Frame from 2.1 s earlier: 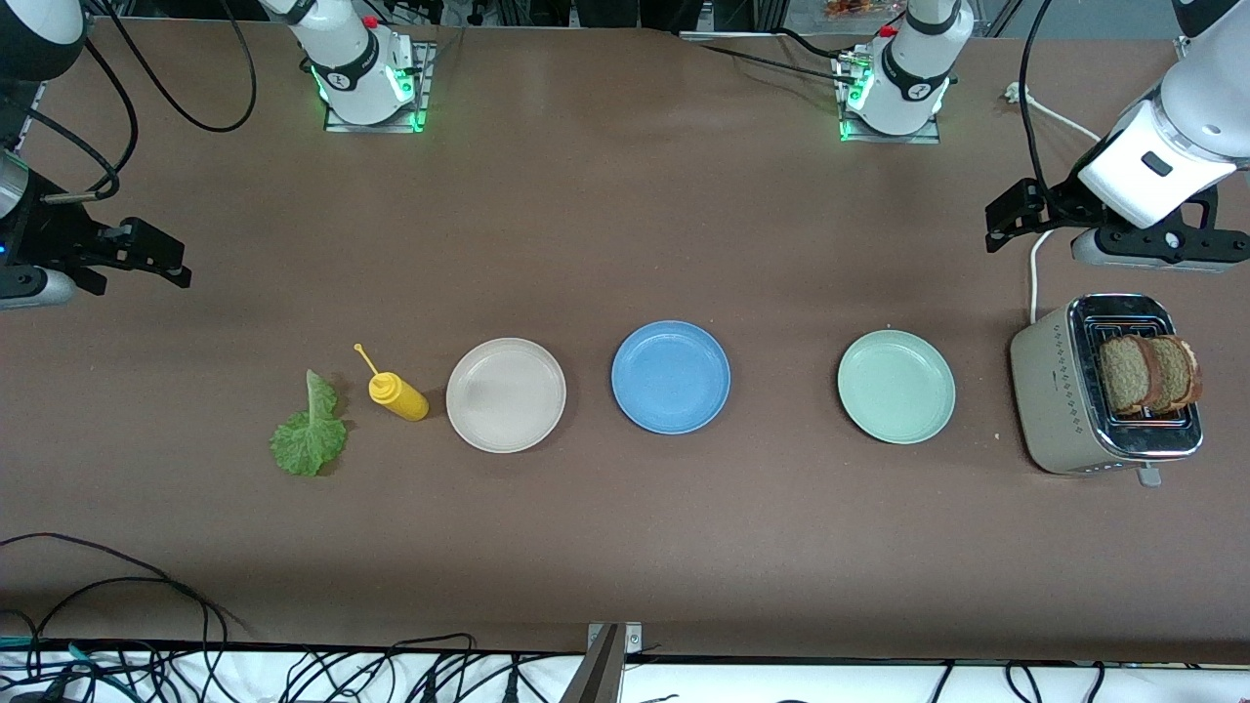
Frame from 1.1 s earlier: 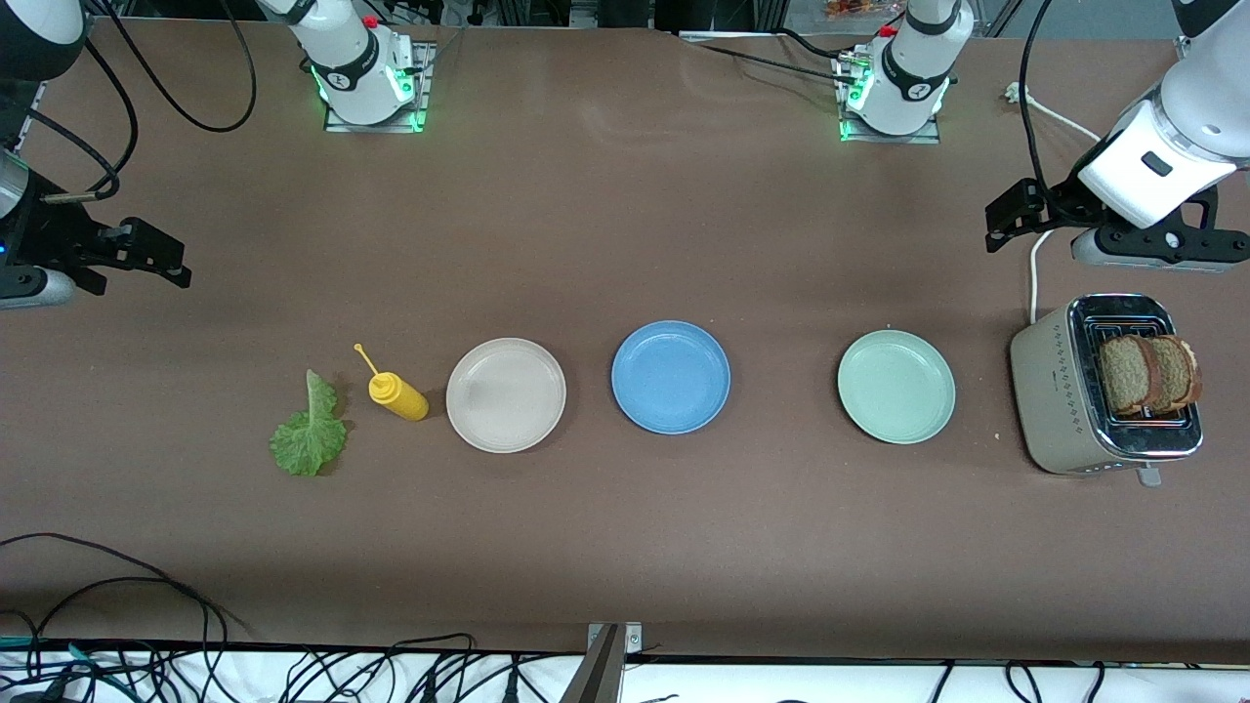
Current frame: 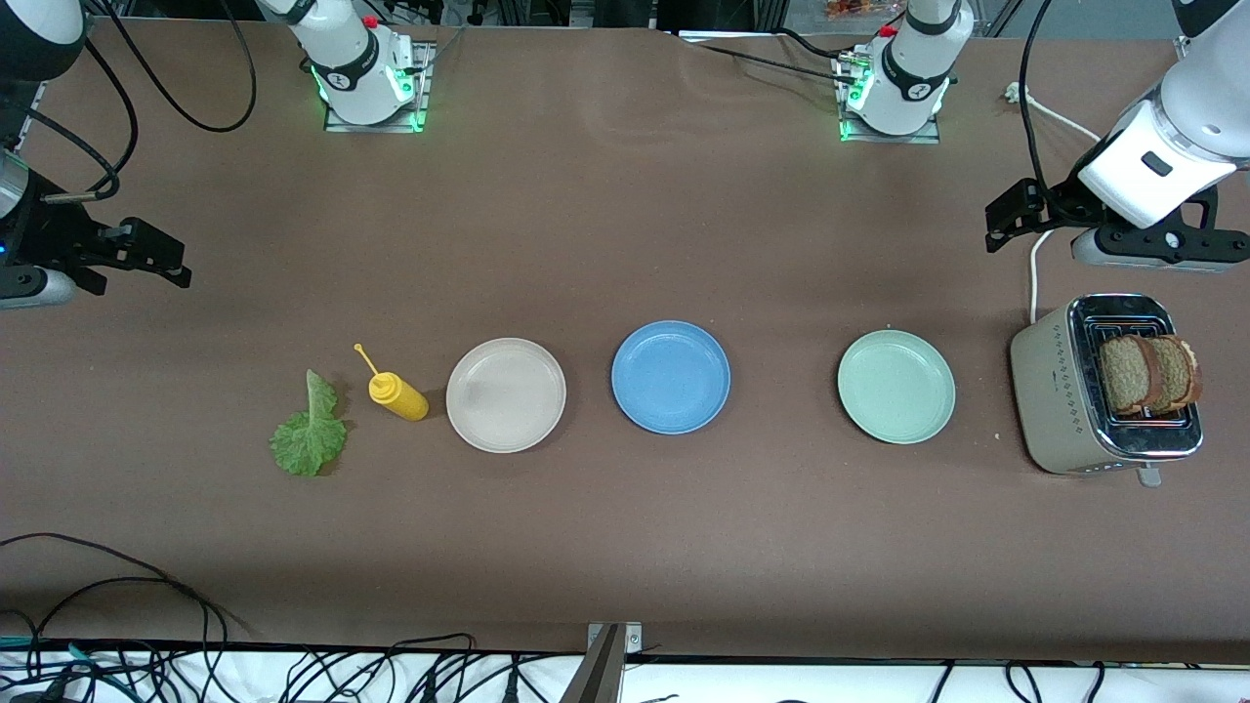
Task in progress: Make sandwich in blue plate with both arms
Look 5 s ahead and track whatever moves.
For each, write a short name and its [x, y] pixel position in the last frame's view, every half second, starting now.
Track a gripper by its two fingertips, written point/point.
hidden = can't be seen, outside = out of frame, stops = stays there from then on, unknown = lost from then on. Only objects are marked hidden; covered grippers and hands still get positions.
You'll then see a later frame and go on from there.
robot's left gripper: [992, 244]/[1070, 250] [992, 244]/[1070, 250] [992, 244]/[1069, 250] [992, 244]/[1069, 250] [991, 244]/[1069, 250] [991, 244]/[1069, 250] [991, 244]/[1069, 250] [992, 244]/[1070, 250] [992, 244]/[1070, 250] [1000, 248]/[1077, 253] [1063, 278]/[1141, 272]

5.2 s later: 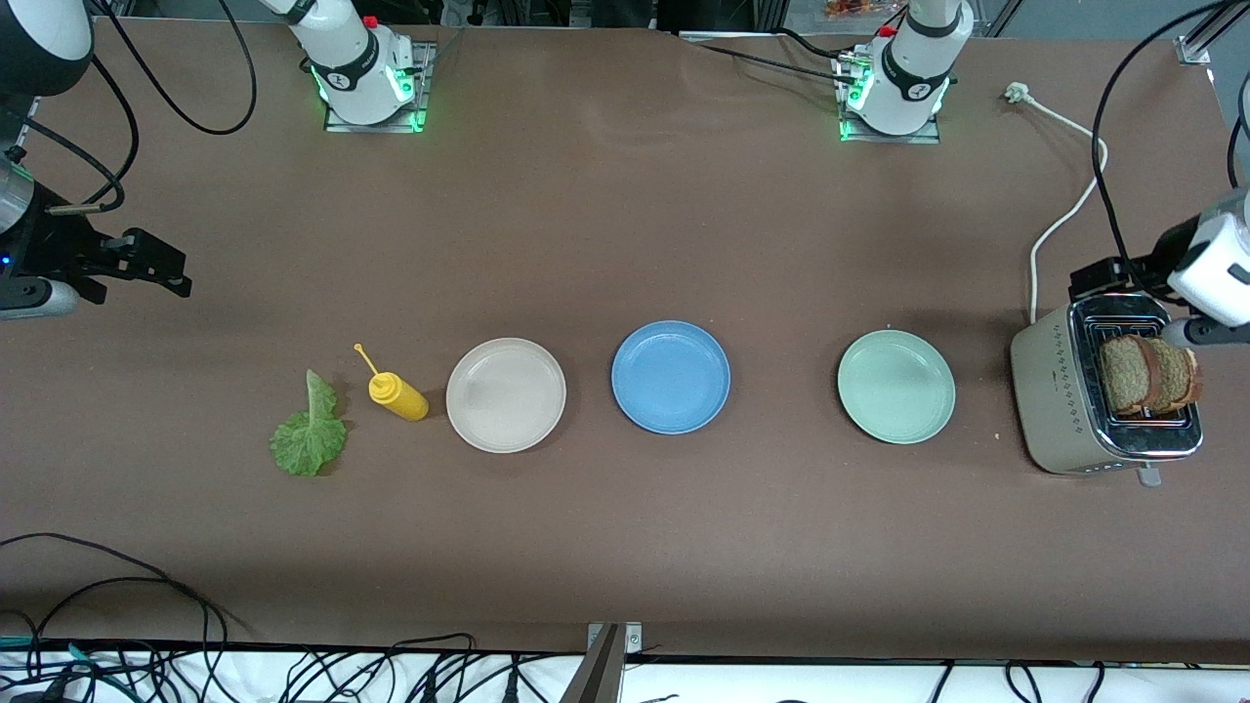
slice of brown bread: [1129, 373] [1129, 373] [1129, 373] [1128, 373] [1120, 373] [1121, 374] [1110, 360] [1027, 349] hidden [699, 330] [682, 346]
robot's left gripper: [1073, 293]/[1148, 288] [1076, 360]/[1140, 356] [1094, 361]/[1156, 357] [1100, 360]/[1159, 355] [1110, 361]/[1127, 360] [1121, 362]/[1129, 361] [1159, 333]/[1167, 333] [1051, 316]/[1058, 317] [858, 292]/[864, 294] [725, 306]/[730, 308] [673, 330]/[678, 330]

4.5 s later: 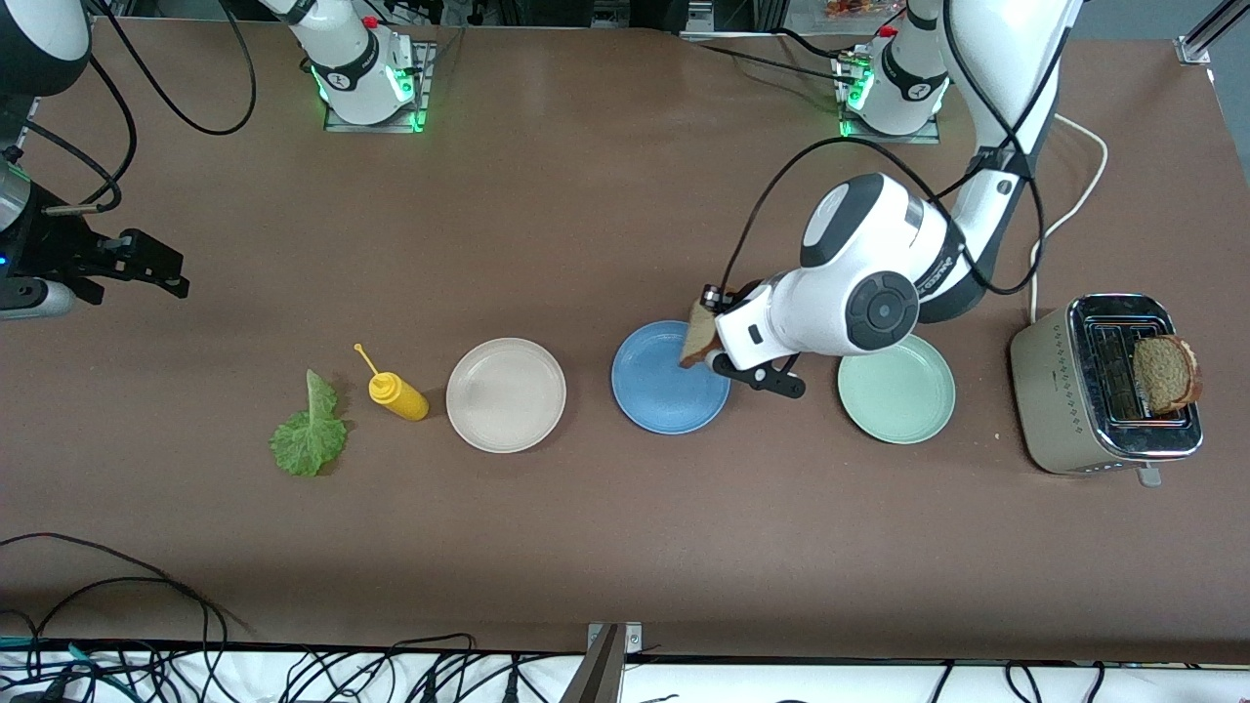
slice of brown bread: [699, 330] [682, 346] [666, 362] [662, 369] [664, 373] [668, 375] stops
robot's left gripper: [724, 306]/[729, 308] [673, 330]/[678, 331] [677, 350]/[681, 351] [682, 360]/[685, 361] [685, 361]/[690, 363] [696, 360]/[720, 374] [729, 360]/[763, 385] [795, 357]/[844, 384] [923, 312]/[995, 335] [971, 287]/[1051, 300] [989, 290]/[1070, 301]
robot's right gripper: [103, 296]/[181, 291] [93, 296]/[172, 292] [90, 296]/[168, 293] [113, 300]/[187, 290] [124, 305]/[198, 294] [157, 338]/[225, 327] [183, 373]/[246, 364] [209, 409]/[267, 401] [246, 433]/[301, 425] [275, 442]/[329, 434] [286, 444]/[326, 437]

